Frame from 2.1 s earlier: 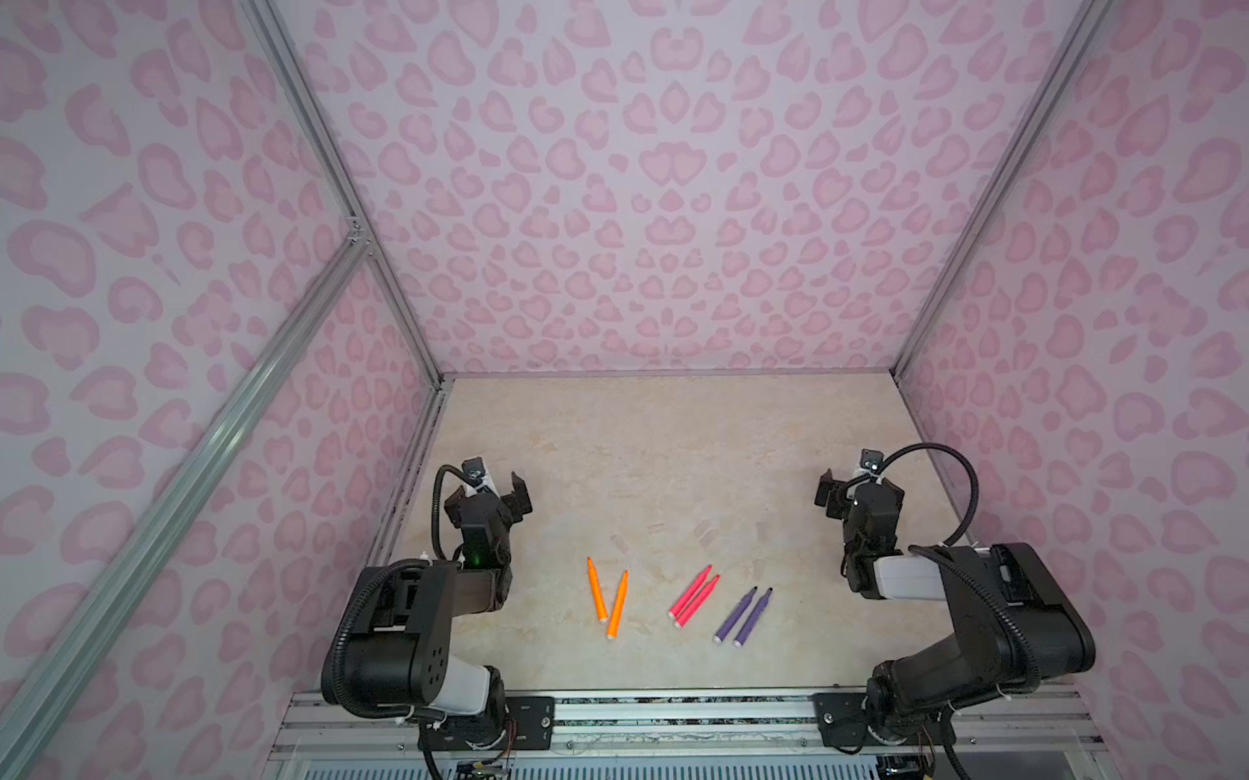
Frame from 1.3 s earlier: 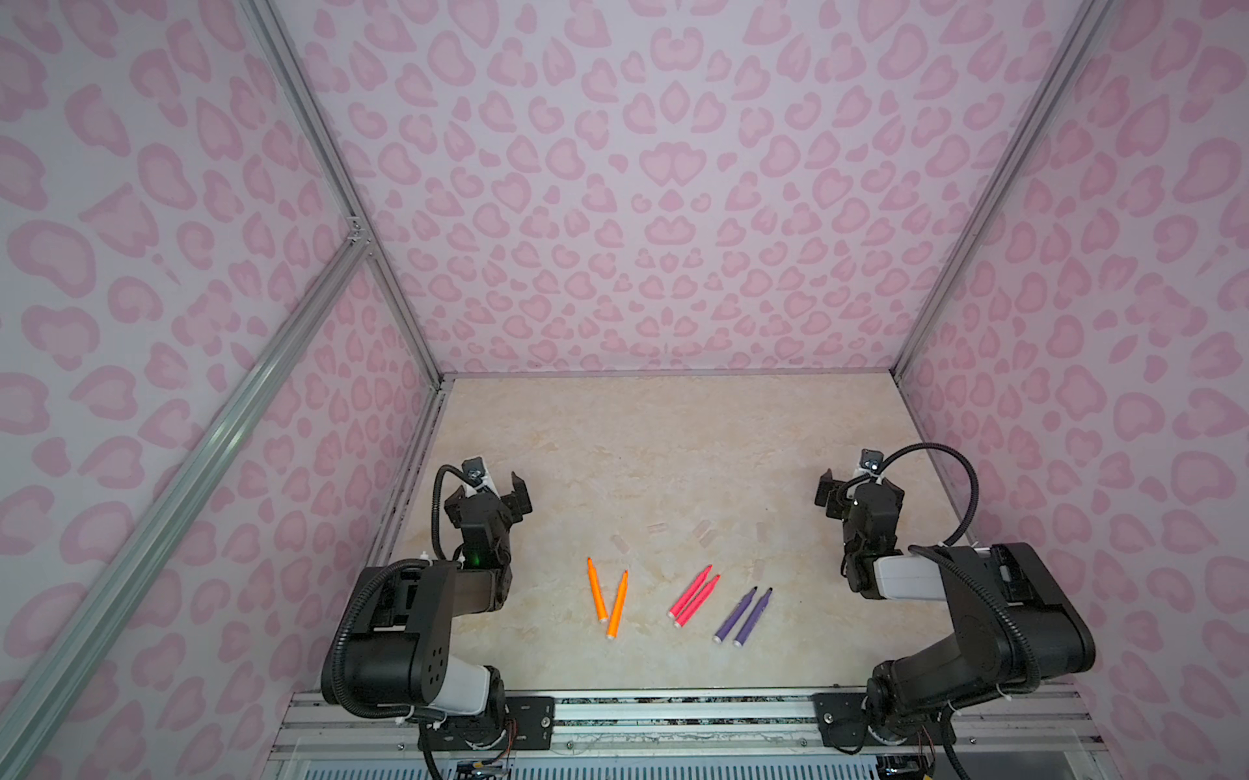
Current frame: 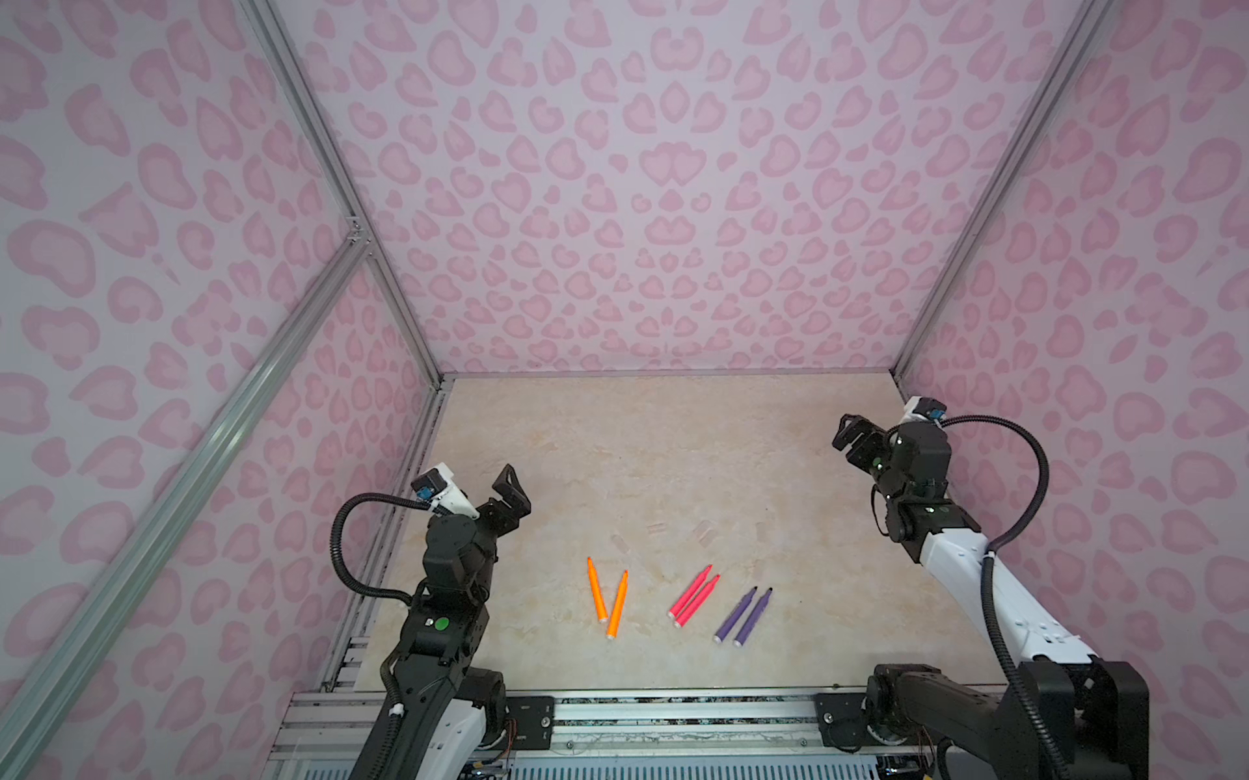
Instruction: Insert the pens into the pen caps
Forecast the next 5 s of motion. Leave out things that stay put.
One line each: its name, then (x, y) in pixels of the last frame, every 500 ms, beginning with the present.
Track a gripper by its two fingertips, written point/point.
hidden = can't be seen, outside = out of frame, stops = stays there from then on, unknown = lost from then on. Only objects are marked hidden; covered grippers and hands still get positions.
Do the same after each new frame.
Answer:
orange pen: (595, 589) (595, 589) (595, 589) hidden hidden hidden hidden hidden hidden (643, 528) (649, 520)
robot's left gripper: (464, 491)/(509, 467) (521, 544)/(561, 521) (554, 593)/(594, 580) (588, 589)/(619, 578) (584, 594)/(612, 583) (573, 604)/(601, 596) (586, 595)/(609, 588) (593, 590)/(601, 588) (622, 533)/(627, 532) (644, 518)/(649, 519) (652, 513)/(657, 514)
robot's right gripper: (843, 418)/(885, 443) (785, 440)/(822, 458) (699, 436)/(726, 441) (693, 444)/(719, 448) (699, 454)/(725, 457) (709, 460)/(737, 462) (706, 459)/(735, 460) (712, 463)/(741, 465) (709, 464)/(739, 466) (665, 463)/(690, 464) (633, 481)/(657, 481)

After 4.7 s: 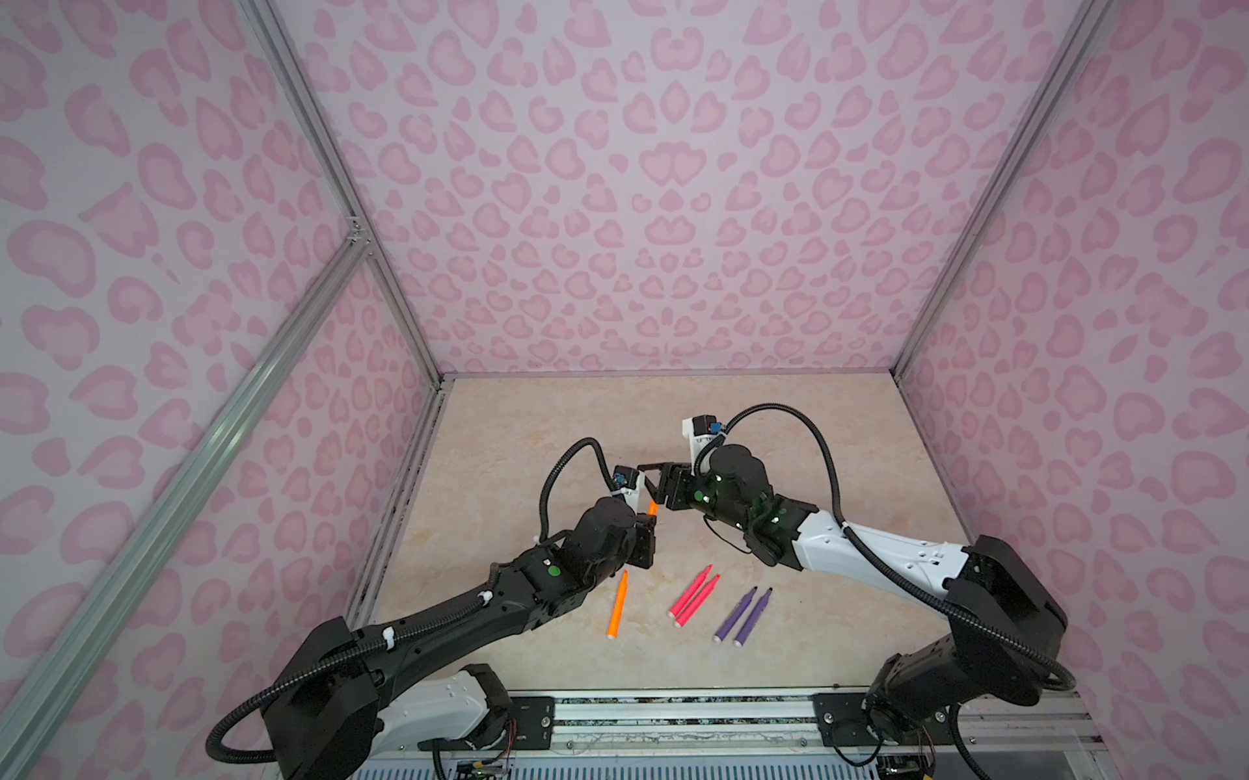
orange pen: (650, 523) (648, 519) (646, 519) (650, 519) (650, 519) (650, 519) (566, 507) (554, 510) (543, 513) stops
robot's left gripper: (648, 517)/(654, 518) (648, 509)/(653, 510) (647, 510)/(652, 511) (651, 509)/(658, 511) (653, 511)/(659, 513) (653, 511)/(656, 512) (565, 503)/(571, 501) (540, 508)/(547, 505) stops
robot's right gripper: (639, 469)/(662, 469) (636, 484)/(659, 484) (636, 480)/(651, 481) (646, 480)/(648, 480) (644, 480)/(647, 481) (643, 481)/(646, 482) (657, 476)/(677, 478) (621, 504)/(644, 494) (601, 537)/(618, 525) stops

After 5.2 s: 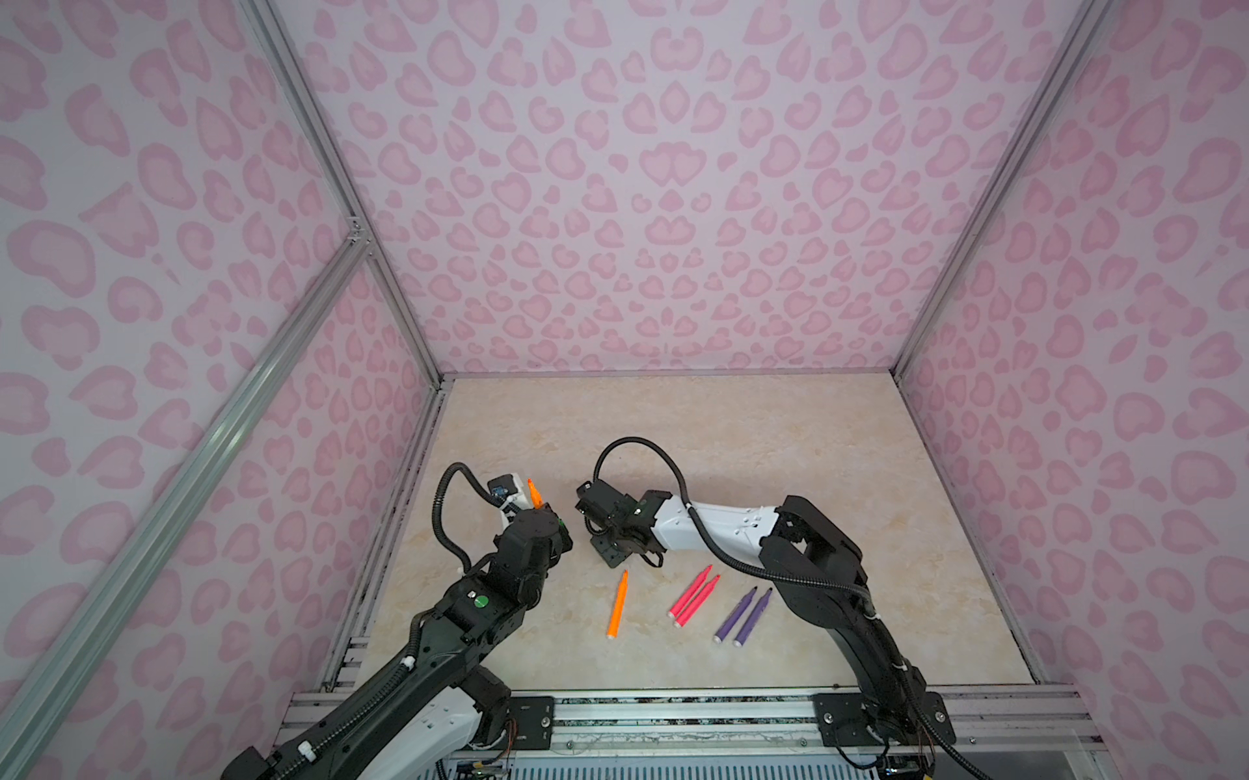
orange pen: (543, 513) (543, 513) (545, 512) (566, 510) (637, 526) (664, 534) (650, 519) (648, 519) stops
translucent pen cap: hidden hidden hidden hidden hidden hidden (676, 455) (669, 460) (656, 468) (652, 473) (648, 481)
robot's left gripper: (541, 509)/(547, 506) (541, 509)/(547, 506) (541, 509)/(548, 506) (561, 505)/(568, 504) (653, 521)/(659, 524) (673, 529)/(679, 533) (657, 516)/(663, 519) (655, 515)/(661, 518) stops
robot's right gripper: (607, 546)/(621, 534) (611, 546)/(622, 537) (615, 541)/(618, 538) (647, 505)/(651, 503) (707, 444)/(711, 444) (721, 432)/(725, 433) (675, 447)/(679, 447) (667, 454)/(670, 455) (653, 462)/(657, 463) (650, 465)/(655, 466) (645, 474)/(649, 474)

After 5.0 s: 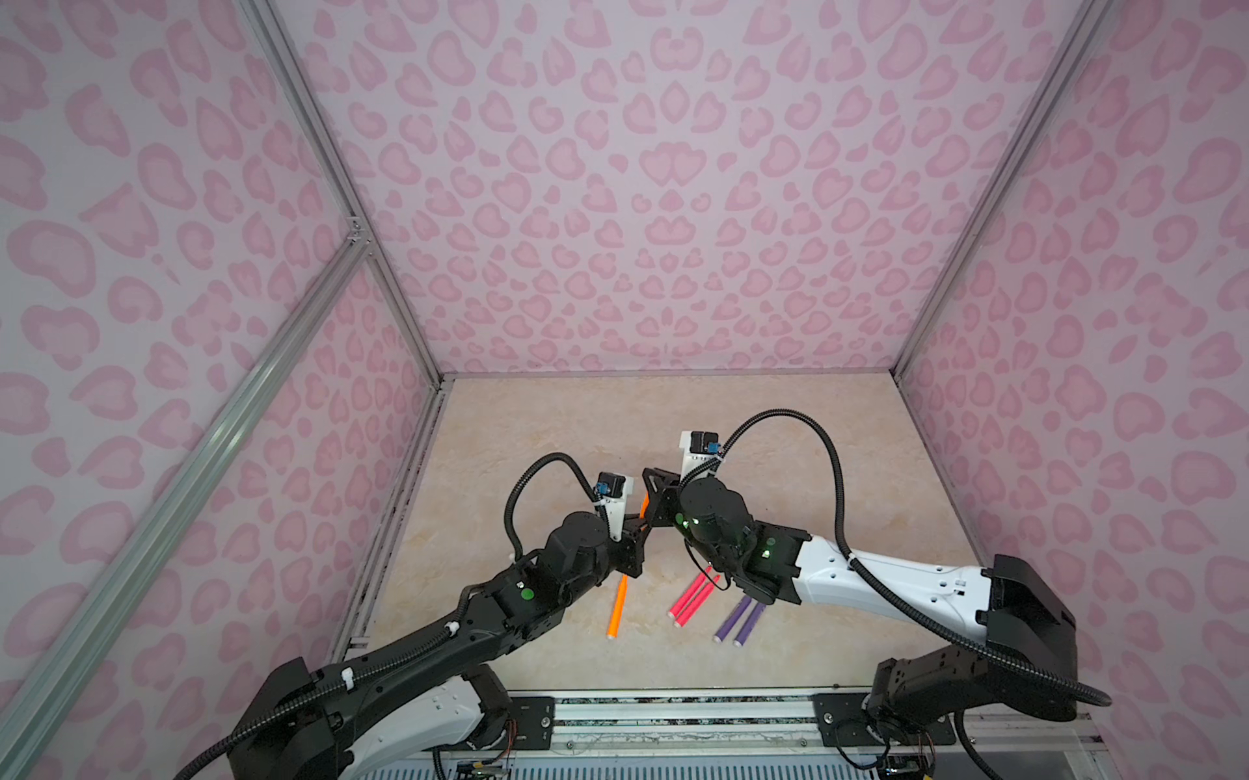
orange pen: (640, 525) (636, 526) (636, 531) (627, 523) (620, 516) (630, 518) (631, 519) (632, 522) (636, 530) (642, 544) (648, 556)
translucent pen cap: (648, 482) (642, 486) (643, 490) (631, 483) (620, 475) (630, 479) (631, 480) (633, 482) (640, 489) (648, 503) (656, 515)
robot's left gripper: (646, 517)/(652, 519) (641, 514)/(647, 516) (641, 515)/(647, 517) (640, 524)/(646, 527) (624, 506)/(630, 508) (635, 509)/(641, 511) (636, 509)/(642, 511) (636, 509)/(642, 511) (639, 520)/(645, 522) (648, 531)/(652, 534) (653, 543)/(657, 546)
robot's right gripper: (644, 473)/(649, 474) (641, 478)/(646, 478) (640, 483)/(644, 483) (642, 495)/(646, 495) (652, 502)/(655, 501) (621, 460)/(645, 456) (614, 463)/(632, 461) (623, 463)/(624, 463) (629, 477)/(632, 476) (638, 493)/(640, 492) (644, 507)/(646, 505)

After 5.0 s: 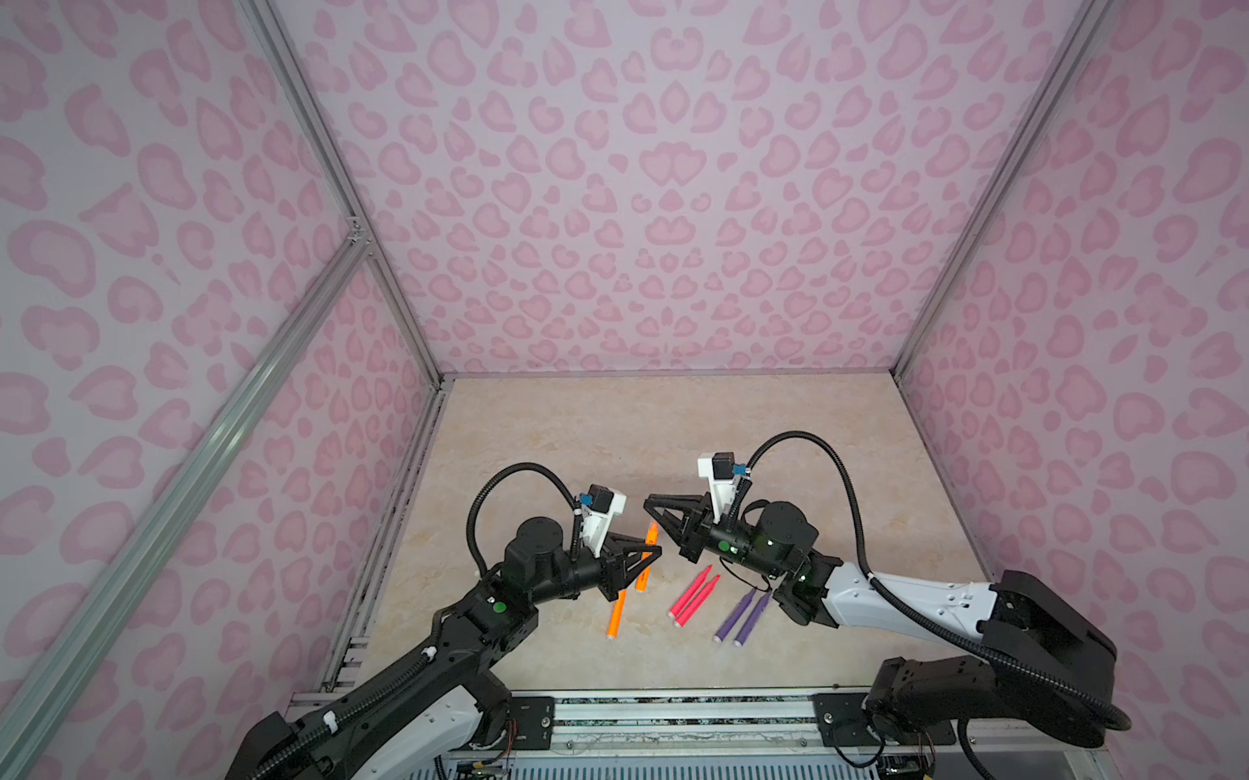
orange pen: (648, 556) (644, 562) (601, 507) (560, 521) (565, 525) stops
translucent pen cap: (656, 515) (650, 521) (595, 468) hidden hidden hidden hidden (566, 497) stops
robot's left gripper: (653, 543)/(657, 546) (649, 547)/(653, 550) (602, 502)/(608, 501) (549, 521)/(556, 519) (559, 528)/(566, 526) (570, 528)/(577, 527) (574, 519)/(597, 516) (587, 555)/(613, 560) (620, 573)/(640, 581) (610, 582)/(627, 588) (609, 594)/(628, 600)
robot's right gripper: (644, 507)/(646, 505) (639, 513)/(642, 511) (637, 484)/(670, 470) (650, 478)/(690, 468) (653, 482)/(694, 474) (659, 471)/(701, 464) (666, 473)/(708, 467) (679, 458)/(722, 456) stops

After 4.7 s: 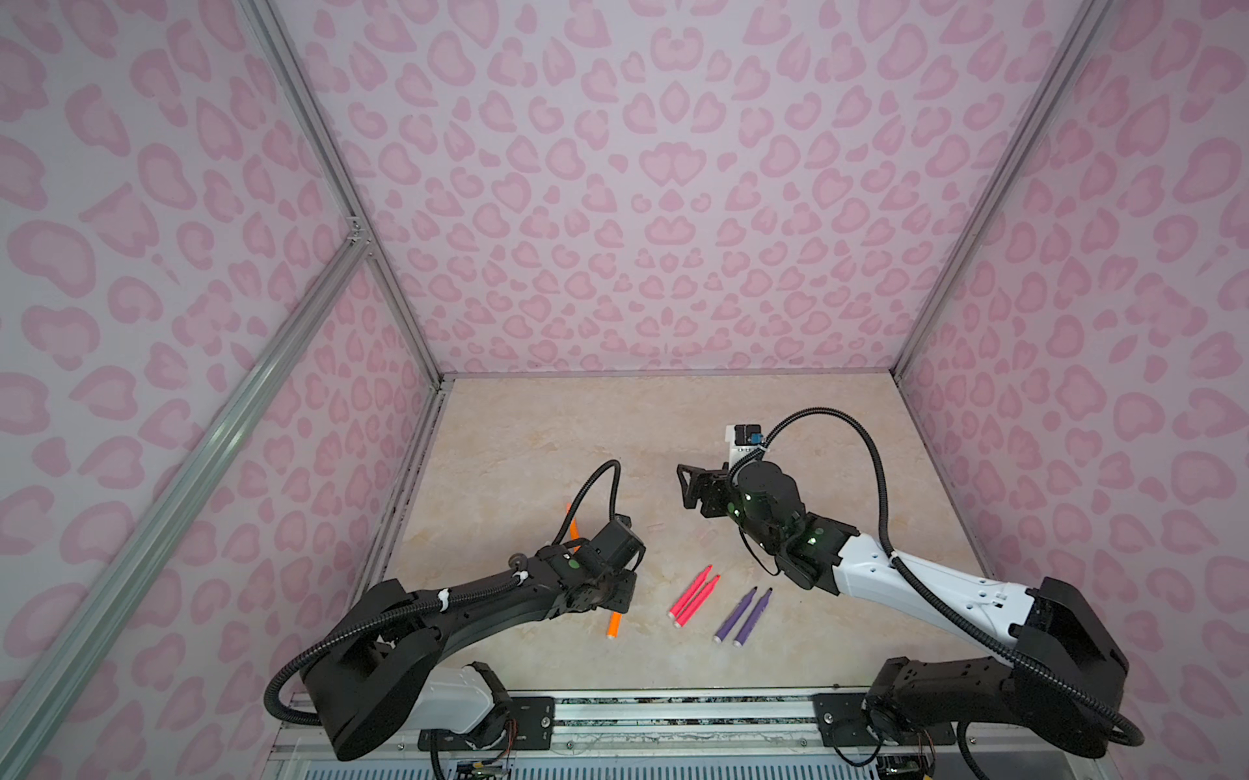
orange pen: (617, 604) (617, 604) (616, 602) (615, 601) (619, 579) (625, 542) (638, 521) (649, 519) stops
robot's left gripper: (609, 584)/(628, 590) (613, 591)/(630, 596) (609, 596)/(626, 602) (609, 600)/(622, 604) (614, 598)/(619, 600) (623, 511)/(628, 511) (640, 513)/(645, 515) (651, 515)/(656, 517) stops
robot's right gripper: (679, 468)/(722, 466) (679, 468)/(721, 467) (680, 469)/(722, 467) (678, 468)/(720, 467) (681, 469)/(723, 468) (687, 469)/(727, 469) (668, 477)/(705, 472) (647, 479)/(679, 475) (639, 486)/(656, 483) (642, 484)/(647, 484) (639, 485)/(643, 485)

